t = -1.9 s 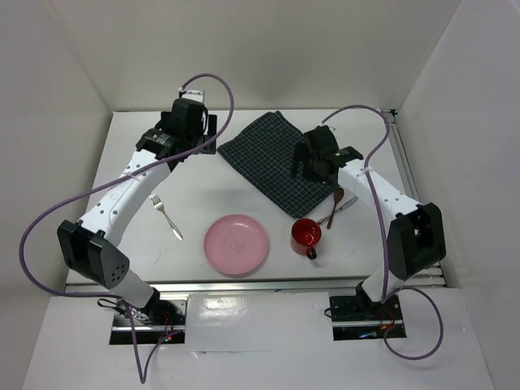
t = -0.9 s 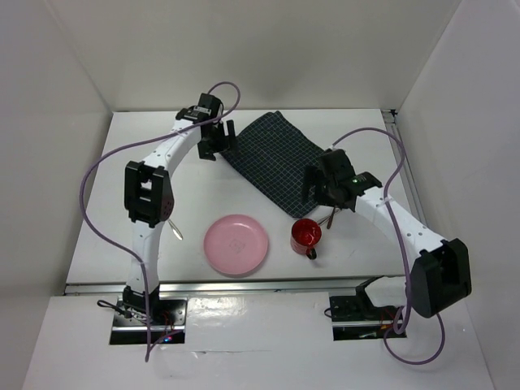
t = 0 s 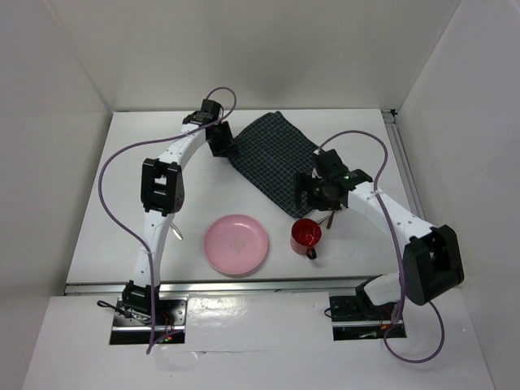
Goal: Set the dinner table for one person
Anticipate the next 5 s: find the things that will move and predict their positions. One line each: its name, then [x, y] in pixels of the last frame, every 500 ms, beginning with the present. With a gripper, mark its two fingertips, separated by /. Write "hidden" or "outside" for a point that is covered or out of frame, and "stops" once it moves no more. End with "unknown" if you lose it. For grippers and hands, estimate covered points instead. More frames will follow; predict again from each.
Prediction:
dark checked placemat: [279, 164] [253, 169] [234, 173] [228, 175] [230, 173] [250, 157] [250, 159] [245, 162] [244, 161] [250, 156] [252, 150]
robot's left gripper: [228, 156]/[236, 152] [213, 157]/[213, 157] [177, 180]/[177, 180] [178, 182]/[178, 182] [182, 180]/[182, 180] [208, 176]/[208, 176] [205, 183]/[205, 183] [197, 189]/[197, 189] [197, 189]/[197, 189] [196, 174]/[196, 174] [185, 121]/[185, 121]
robot's right gripper: [293, 208]/[318, 209] [285, 207]/[308, 205] [266, 203]/[284, 200] [260, 209]/[279, 209] [271, 210]/[272, 210] [287, 168]/[311, 173] [306, 188]/[315, 196] [295, 185]/[301, 190] [285, 185]/[288, 188] [299, 173]/[299, 173] [317, 132]/[317, 132]

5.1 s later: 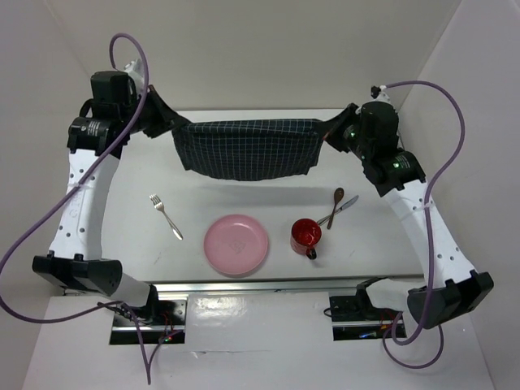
dark checked placemat: [249, 149] [252, 141] [254, 127] [241, 178] [240, 181] [241, 181] [255, 183] stops
robot's left gripper: [183, 120]/[183, 120] [194, 114]/[194, 114] [196, 123]/[196, 123] [172, 194]/[191, 182] [186, 179]/[186, 179] [190, 200]/[190, 200] [203, 199]/[203, 199] [207, 195]/[207, 195] [198, 174]/[205, 172] [189, 172]/[199, 169] [191, 174]/[196, 173]
robot's right gripper: [319, 126]/[319, 126] [317, 107]/[317, 107] [313, 113]/[313, 113] [308, 179]/[325, 190] [278, 175]/[278, 175] [279, 197]/[279, 197] [299, 198]/[299, 198] [302, 197]/[302, 197] [304, 157]/[318, 163] [312, 220]/[334, 231] [315, 234]/[324, 240]

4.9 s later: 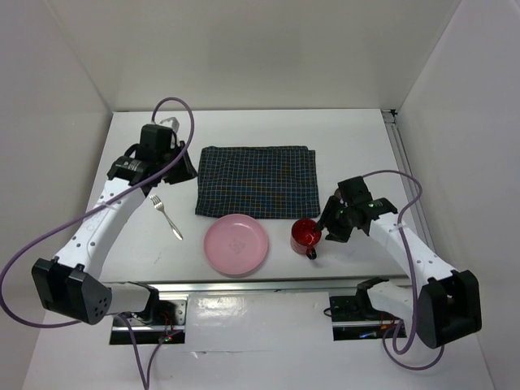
red mug: [305, 237] [309, 232] [298, 178] [289, 152] [303, 152] stops
silver fork: [166, 216] [166, 216] [166, 216] [166, 216] [166, 216] [166, 216] [166, 216] [169, 197] [202, 183] [213, 191] [214, 193]
robot's left gripper: [191, 174]/[196, 173] [192, 176]/[197, 174] [194, 177]/[199, 176] [186, 184]/[192, 182] [178, 191]/[185, 188] [161, 215]/[175, 209] [165, 221]/[175, 216] [164, 199]/[164, 199] [207, 181]/[207, 181] [214, 190]/[214, 190] [207, 191]/[217, 191]
robot's right gripper: [314, 230]/[326, 237] [320, 236]/[320, 236] [313, 174]/[315, 174] [301, 152]/[302, 152] [314, 154]/[316, 155] [304, 143]/[328, 151] [313, 139]/[339, 147] [319, 150]/[345, 158] [321, 166]/[347, 174] [315, 189]/[340, 197] [274, 226]/[298, 228]

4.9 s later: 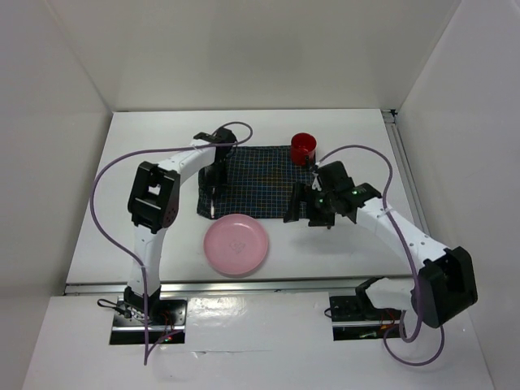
pink plate: [236, 245] [236, 245] [236, 247] [253, 188] stops
wooden spoon: [336, 207] [336, 207] [336, 207] [336, 207] [336, 207] [336, 207] [336, 207] [336, 207] [336, 205] [312, 194] [302, 192]
robot's left gripper: [208, 193]/[218, 194] [196, 158]/[208, 156] [194, 166]/[206, 163] [190, 157]/[203, 154] [188, 164]/[201, 161] [188, 164]/[202, 162] stops
robot's right gripper: [285, 220]/[308, 224] [256, 247]/[279, 247] [266, 244]/[266, 244] [282, 192]/[282, 192] [272, 186]/[287, 191] [298, 179]/[312, 184] [332, 210]/[339, 213] [332, 213]/[336, 215] [335, 212]/[336, 213] [312, 196]/[313, 196] [299, 198]/[301, 198]

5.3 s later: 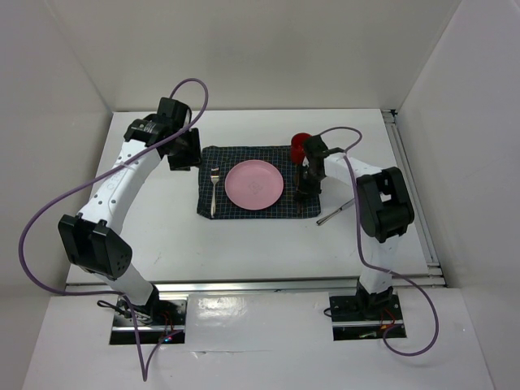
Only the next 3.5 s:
silver knife: [338, 210] [338, 210] [338, 210] [335, 205] [333, 198] [319, 194] [308, 193] [307, 193]
robot's right gripper: [294, 198]/[300, 199] [310, 188]/[322, 191] [325, 210]/[337, 217] [332, 209]/[334, 211] [334, 205]/[336, 206] [314, 194]/[316, 195] [305, 198]/[308, 198] [303, 194]/[311, 195]

